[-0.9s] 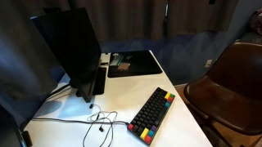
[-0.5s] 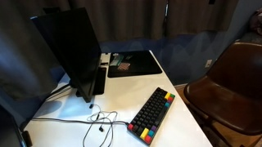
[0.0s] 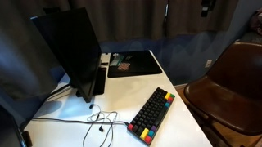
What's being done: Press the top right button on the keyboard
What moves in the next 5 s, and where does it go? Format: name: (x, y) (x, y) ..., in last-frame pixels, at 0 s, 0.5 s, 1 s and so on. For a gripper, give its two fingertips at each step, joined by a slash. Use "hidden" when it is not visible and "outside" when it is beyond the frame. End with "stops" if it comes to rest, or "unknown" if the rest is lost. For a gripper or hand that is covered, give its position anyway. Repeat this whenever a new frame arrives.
gripper: (210, 10)/(204, 16) (189, 50)/(189, 58) (186, 55)/(186, 63) (176, 68)/(175, 75) (166, 81)/(165, 84) (161, 86)/(160, 86) (158, 88)/(158, 88) (157, 88)/(157, 88) (154, 81)/(153, 82) (159, 70)/(157, 74) (173, 58)/(171, 64)

